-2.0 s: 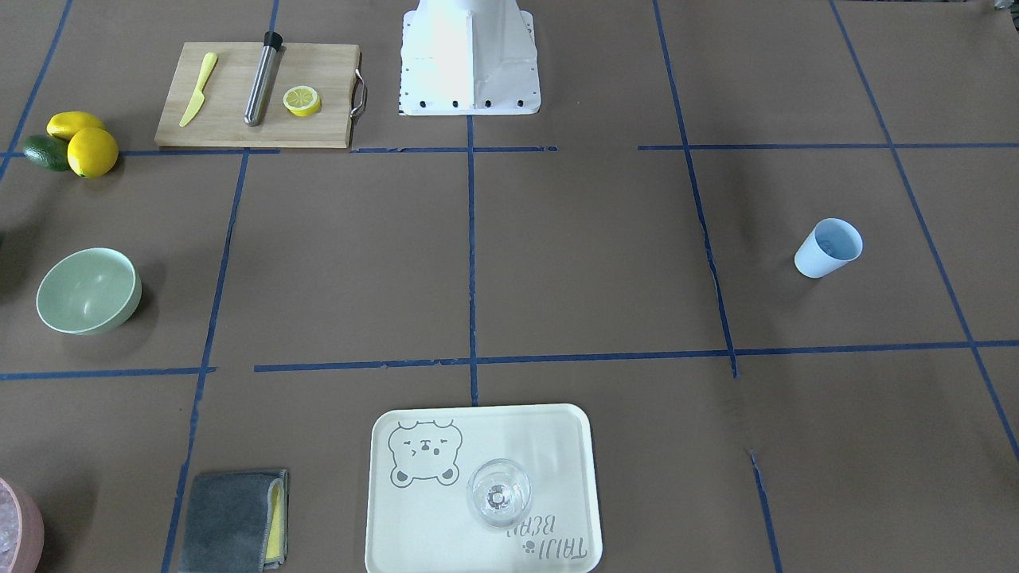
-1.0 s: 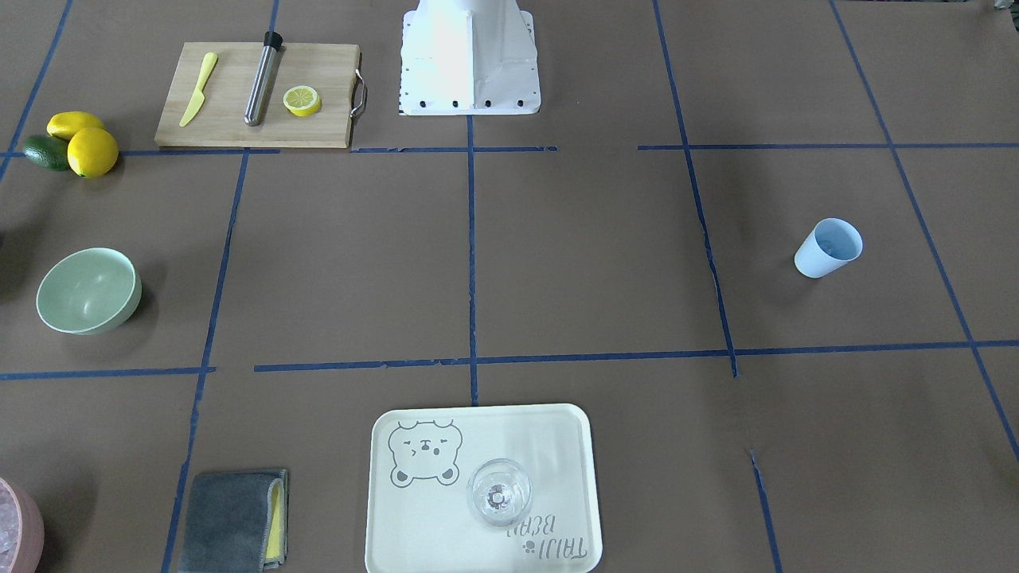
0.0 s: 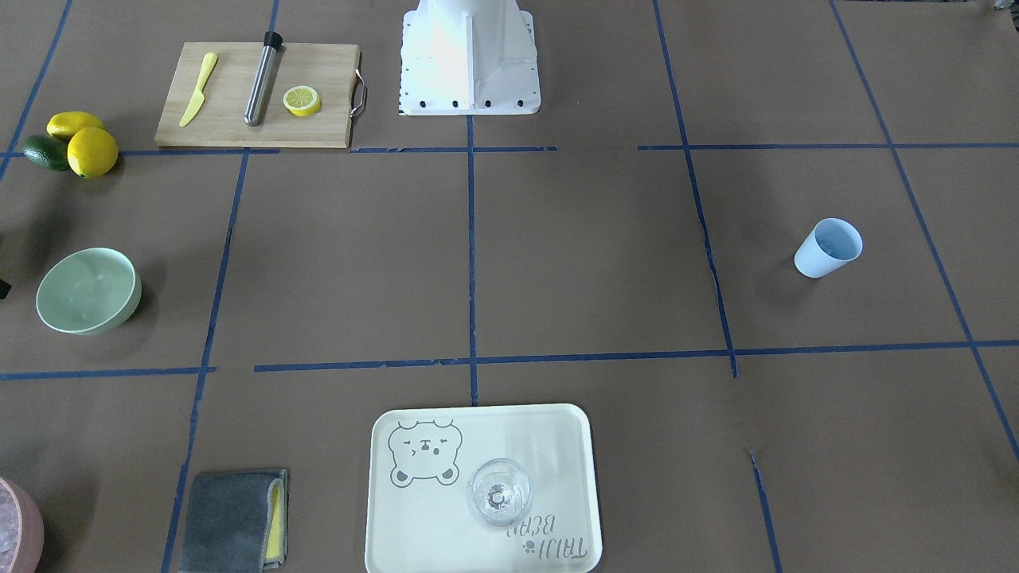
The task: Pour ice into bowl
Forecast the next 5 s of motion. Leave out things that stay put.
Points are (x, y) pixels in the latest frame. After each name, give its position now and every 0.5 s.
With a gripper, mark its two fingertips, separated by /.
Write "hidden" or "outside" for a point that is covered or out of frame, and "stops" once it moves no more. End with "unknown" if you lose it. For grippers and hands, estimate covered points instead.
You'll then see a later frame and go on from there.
green bowl: (88, 291) (88, 291) (88, 291) (90, 291) (94, 291) (136, 266) (199, 261) (349, 230) (481, 199) (530, 210) (580, 221)
robot's left gripper: outside outside/(1003, 176) outside/(963, 172) outside/(960, 176) outside/(958, 180) (984, 198)/(919, 188) (945, 186)/(885, 179) (924, 181)/(867, 176) (880, 189)/(826, 189) (871, 210)/(817, 214) (852, 230)/(800, 235)
robot's right gripper: (15, 292)/outside (52, 275)/outside (58, 275)/(20, 279) (85, 281)/(47, 285) (91, 285)/(71, 287) (107, 273)/(104, 273) (187, 266)/(185, 266) (328, 243)/(326, 243) (440, 203)/(438, 203) (523, 219)/(521, 218) (560, 228)/(557, 228)

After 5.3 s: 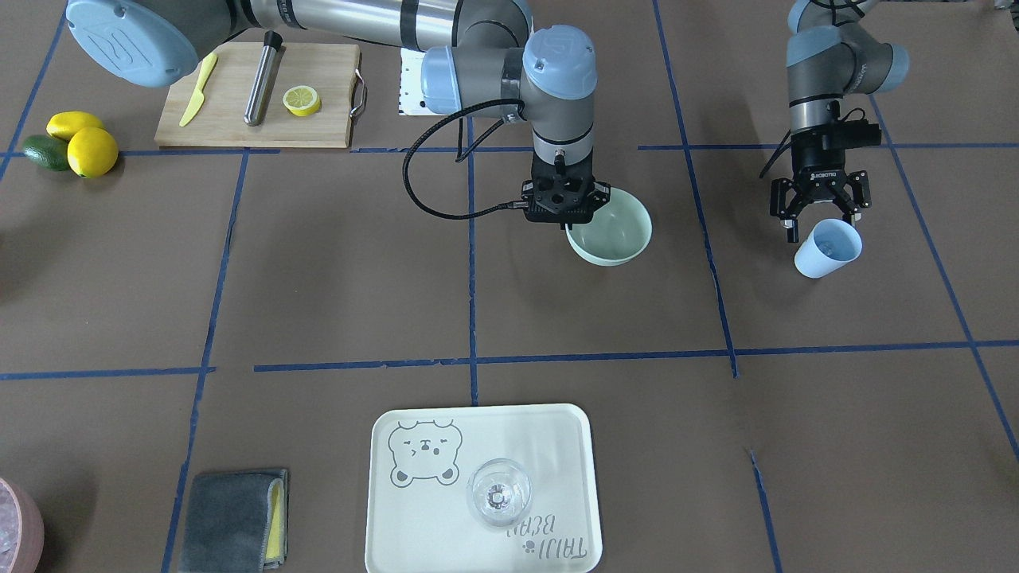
light blue cup: (828, 248) (827, 249) (826, 248) (824, 243) (823, 238) (813, 231) (792, 221) (767, 211) (718, 203) (677, 196) (682, 200)
robot's left gripper: (848, 237)/(796, 242) (839, 248)/(788, 254) (841, 258)/(790, 265) (842, 264)/(801, 270) (840, 260)/(798, 264) (829, 241)/(783, 242) (814, 233)/(763, 233) (772, 229)/(722, 231) (717, 217)/(672, 225) (707, 208)/(671, 224) (705, 207)/(684, 227)
robot's right gripper: (566, 226)/(564, 226) (584, 228)/(558, 227) (603, 223)/(548, 221) (606, 220)/(551, 219) (569, 218)/(510, 217) (428, 228)/(368, 234) (337, 246)/(276, 254) (289, 247)/(233, 257) stops

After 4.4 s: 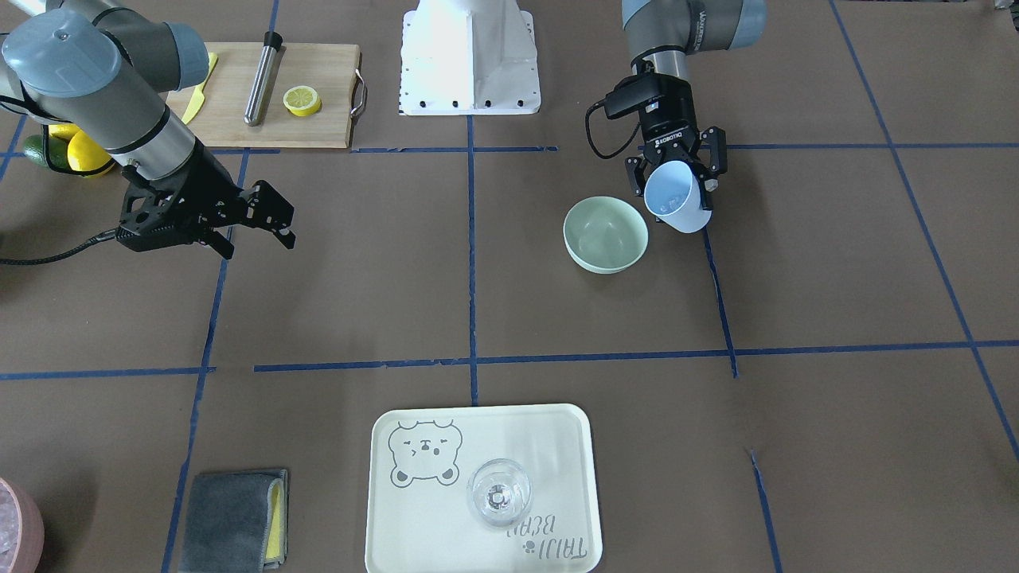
light blue cup: (677, 196) (682, 199) (686, 203) (689, 205) (690, 207) (691, 208) (681, 196) (676, 183) (716, 185) (755, 187) (795, 195)
robot's left gripper: (706, 208)/(668, 223) (706, 208)/(682, 228) (700, 206)/(692, 226) (700, 213)/(701, 230) (701, 217)/(703, 234) (700, 214)/(702, 231) (693, 203)/(691, 216) (680, 193)/(672, 199) (700, 206)/(679, 204) (764, 212)/(729, 207) (822, 217)/(776, 210)
robot's right gripper: (292, 245)/(236, 255) (292, 245)/(236, 255) (291, 245)/(235, 255) (294, 244)/(238, 253) (297, 243)/(241, 252) (300, 242)/(245, 252) (304, 241)/(248, 251) (305, 241)/(249, 251) (309, 237)/(253, 248) (313, 234)/(258, 244) (322, 229)/(267, 239)

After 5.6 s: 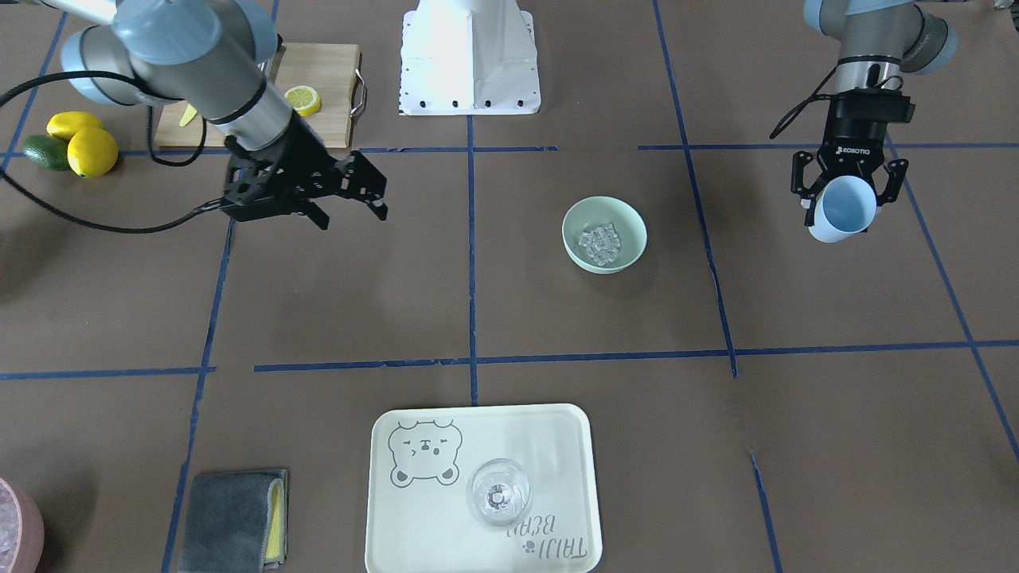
green bowl: (605, 234) (605, 234) (605, 234) (605, 234) (605, 234) (612, 224) (568, 220) (485, 222) (450, 228) (427, 234) (372, 233)
light blue cup: (841, 209) (855, 219) (868, 229) (867, 240) (865, 247) (869, 256) (859, 256) (839, 248) stops
ice cubes: (599, 244) (599, 244) (599, 244) (599, 244) (599, 244) (606, 233) (565, 227) (487, 229) (454, 236) (433, 241) (380, 240)
robot's left gripper: (865, 234)/(817, 230) (882, 242)/(836, 242) (888, 249)/(844, 250) (881, 261)/(839, 263) (879, 266)/(839, 268) (887, 277)/(848, 282) (858, 266)/(821, 271) (849, 263)/(811, 267) (868, 242)/(816, 246) (867, 222)/(811, 222) (892, 221)/(829, 219)
robot's right gripper: (408, 214)/(354, 223) (523, 217)/(469, 222) (580, 228)/(526, 230) (584, 229)/(539, 230) (566, 234)/(559, 234) (575, 225)/(573, 225) (490, 223)/(488, 223) (436, 227)/(434, 227) (406, 236)/(403, 236) (383, 241)/(381, 241) (322, 232)/(319, 232)

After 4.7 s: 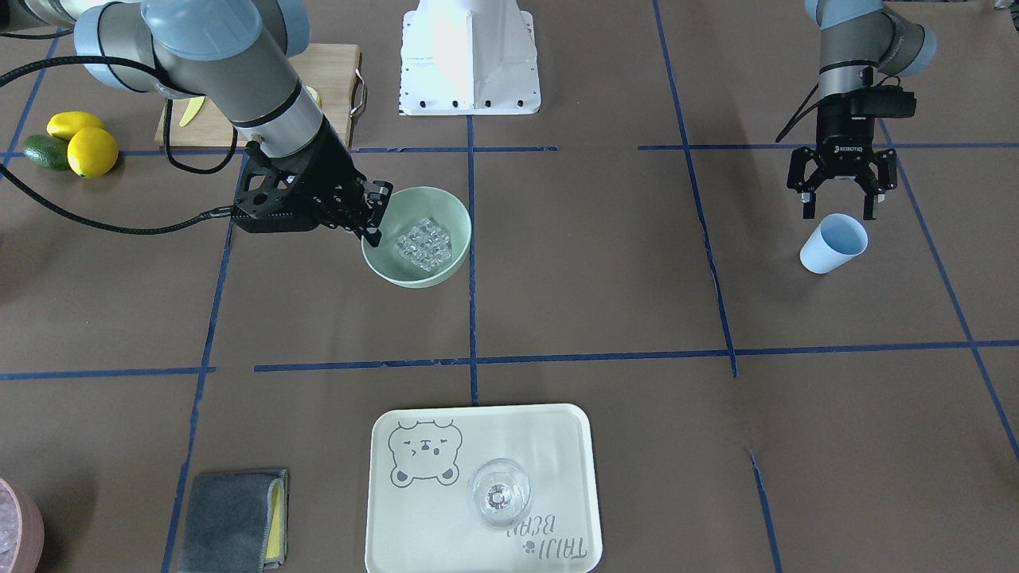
green bowl: (417, 237) (338, 231) (255, 233) (169, 253) (140, 255) (111, 257) (91, 258) stops
ice cubes: (423, 244) (347, 238) (266, 240) (182, 258) (154, 259) (127, 260) (107, 261) stops
robot's left gripper: (873, 219)/(815, 218) (895, 227)/(830, 224) (889, 247)/(815, 241) (936, 256)/(855, 245) (974, 260)/(890, 248) (979, 270)/(896, 260) outside/(952, 268) outside outside outside outside
robot's right gripper: (360, 240)/(357, 240) (295, 231)/(293, 231) (218, 238)/(215, 239) (122, 267)/(119, 268) (61, 268)/(59, 268) (64, 257)/(45, 259) (37, 248)/outside outside outside outside outside

